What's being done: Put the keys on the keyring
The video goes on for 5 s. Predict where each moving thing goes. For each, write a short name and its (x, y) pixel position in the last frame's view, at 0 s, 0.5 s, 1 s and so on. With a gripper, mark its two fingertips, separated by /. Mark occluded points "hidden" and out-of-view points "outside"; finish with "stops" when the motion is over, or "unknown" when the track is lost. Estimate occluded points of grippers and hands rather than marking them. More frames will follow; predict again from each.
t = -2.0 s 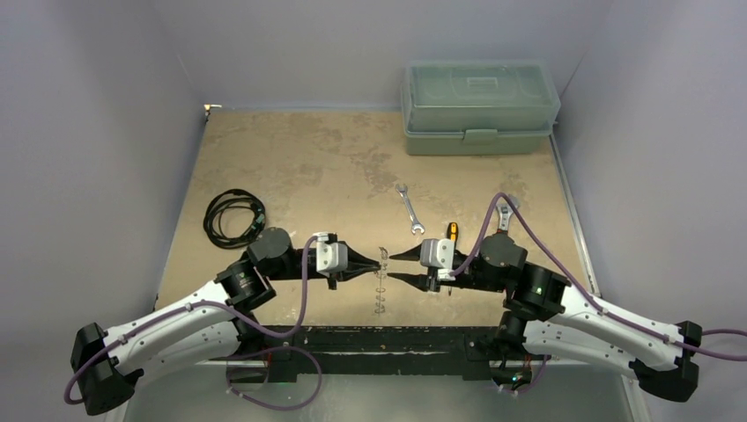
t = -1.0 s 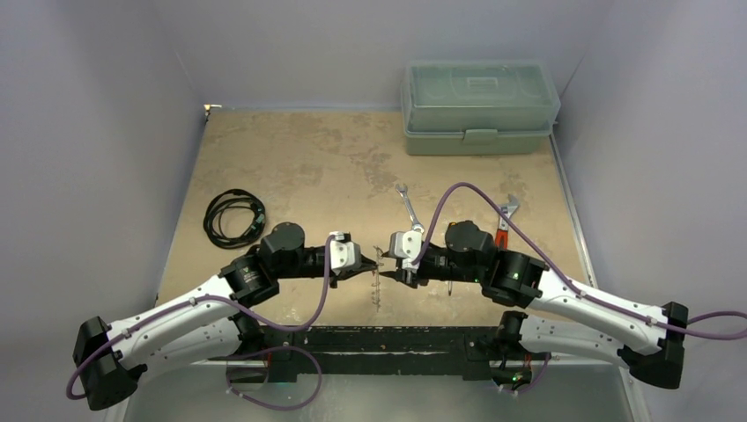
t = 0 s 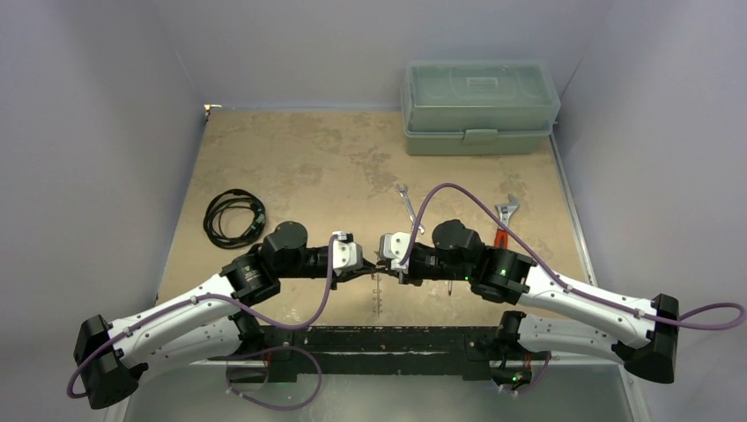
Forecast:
metal ring plate with small keyrings: (378, 283) (382, 283) (377, 265) (382, 267) (388, 270) (386, 264) (395, 253) (365, 277) (365, 288) (368, 291) (371, 288)
red-headed key: (372, 275) (372, 276) (371, 264) (371, 261) (371, 258) (376, 248) (371, 253) (367, 264) (366, 276) stops
robot's left gripper: (377, 268)/(377, 269) (377, 269)/(377, 270) (373, 247)/(375, 271) (374, 251)/(374, 259) (376, 251)/(376, 258) (376, 253)/(376, 255) (372, 247)/(373, 261) (355, 233)/(362, 270) (357, 246)/(359, 273) (366, 259)/(366, 273) (367, 255)/(367, 276)
robot's right gripper: (376, 268)/(376, 263) (376, 266)/(376, 266) (375, 257)/(375, 257) (371, 255)/(371, 255) (378, 256)/(378, 256) (379, 256)/(379, 256) (382, 253)/(382, 253) (375, 260)/(375, 260) (368, 276)/(368, 276) (369, 271)/(369, 271) (370, 264)/(370, 264)

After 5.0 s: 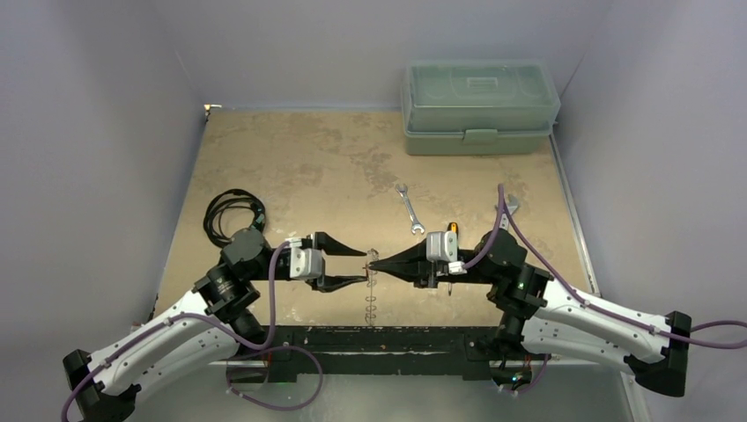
metal ring plate with small keyrings: (371, 288) (370, 281) (375, 278) (373, 277) (370, 279) (368, 278) (367, 274) stops
robot's left gripper: (368, 255)/(368, 276) (369, 263)/(369, 265) (371, 263)/(371, 265) (370, 252)/(370, 271) (360, 246)/(362, 263) stops
robot's right gripper: (370, 264)/(370, 264) (368, 263)/(368, 263) (372, 263)/(372, 263) (373, 259)/(373, 259) (366, 259)/(366, 259) (364, 260)/(364, 260) (363, 260)/(363, 259) (371, 255)/(376, 225) (375, 265)/(376, 246) (367, 262)/(367, 250) (364, 259)/(364, 251)

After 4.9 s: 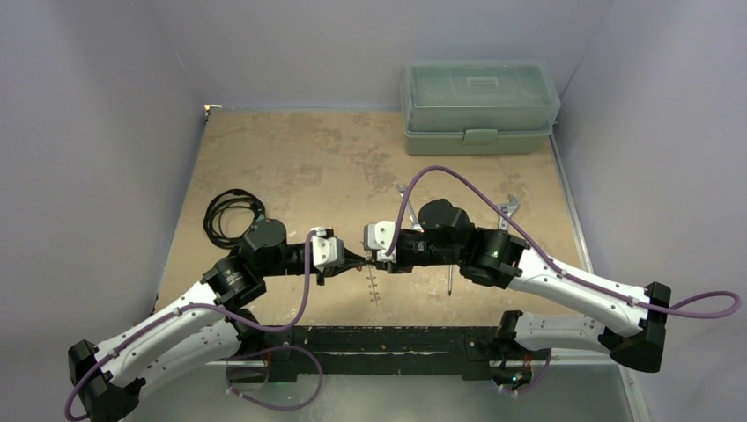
robot's left gripper: (366, 260)/(366, 261) (366, 260)/(366, 261) (365, 259)/(366, 261) (360, 244)/(362, 266) (364, 246)/(366, 257) (364, 247)/(366, 258) (364, 253)/(364, 254) (365, 253)/(365, 255) (361, 242)/(364, 265) (357, 238)/(361, 263) (359, 248)/(360, 262)
robot's right gripper: (364, 260)/(364, 250) (364, 260)/(364, 251) (363, 256)/(363, 256) (366, 255)/(366, 255) (367, 251)/(367, 251) (368, 252)/(368, 252) (368, 251)/(368, 251) (368, 248)/(368, 248) (367, 245)/(367, 245) (363, 251)/(363, 251) (356, 254)/(356, 254)

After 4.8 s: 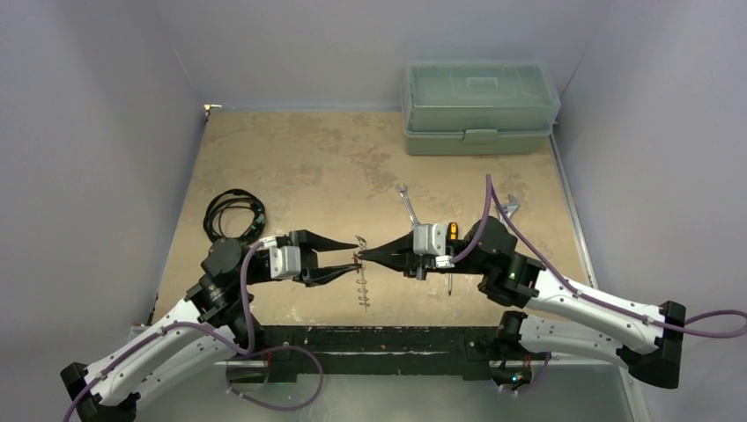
robot's right gripper: (358, 253)/(358, 253) (354, 255)/(354, 255) (360, 262)/(363, 230) (369, 268)/(370, 244) (365, 263)/(365, 251) (362, 260)/(362, 250) (362, 257)/(362, 256) (363, 258)/(363, 258) (368, 252)/(368, 252) stops

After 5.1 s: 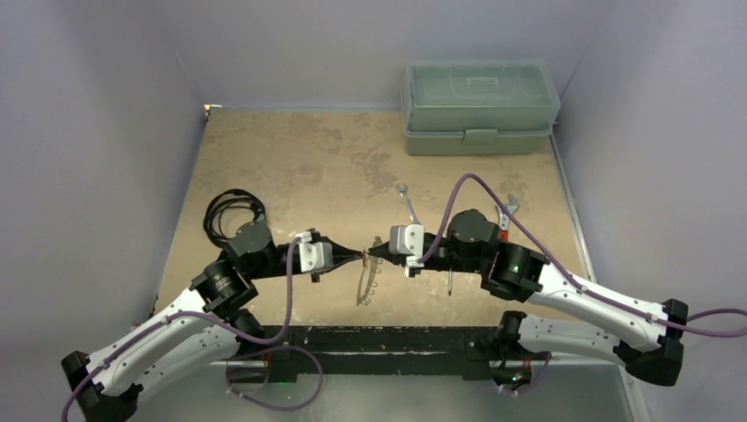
red-headed key: (364, 259) (365, 258) (362, 259) (350, 258) (351, 264) (349, 266) (348, 268) (348, 269) (347, 270) (347, 270) (359, 266)
robot's left gripper: (362, 253)/(362, 254) (363, 250)/(363, 257) (353, 239)/(356, 258) (357, 244)/(359, 257) (359, 252)/(359, 254) (360, 253)/(360, 255) (360, 255)/(360, 257) (360, 255)/(360, 257) (360, 255)/(360, 257) (359, 255)/(360, 257) (356, 244)/(359, 263)

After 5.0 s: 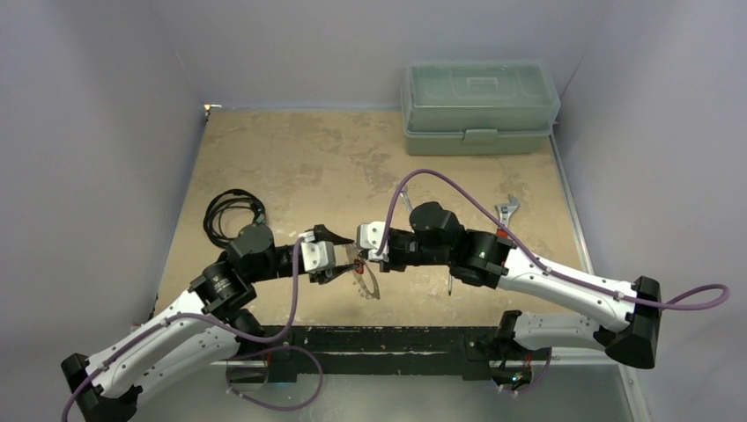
metal ring plate with small keyrings: (363, 272) (363, 260) (364, 255) (362, 239) (362, 259) (366, 259) (368, 251) (363, 248) (361, 247) (365, 248) (369, 244)
red-headed key: (360, 266) (358, 256) (354, 249) hidden hidden hidden hidden hidden hidden (356, 234) (361, 226)
robot's left gripper: (356, 243)/(359, 263) (357, 243)/(359, 258) (356, 241)/(359, 251) (355, 239)/(355, 241) (350, 236)/(351, 237) (351, 236)/(352, 238) (354, 238)/(355, 240) (350, 233)/(350, 235) (340, 218)/(347, 232) (342, 220)/(353, 245) (355, 219)/(366, 241)
robot's right gripper: (360, 253)/(360, 253) (363, 242)/(363, 242) (355, 236)/(355, 236) (354, 235)/(354, 235) (354, 237)/(354, 237) (352, 237)/(352, 237) (350, 231)/(350, 231) (349, 229)/(349, 229) (352, 228)/(352, 228) (357, 228)/(357, 228) (369, 215)/(369, 215)

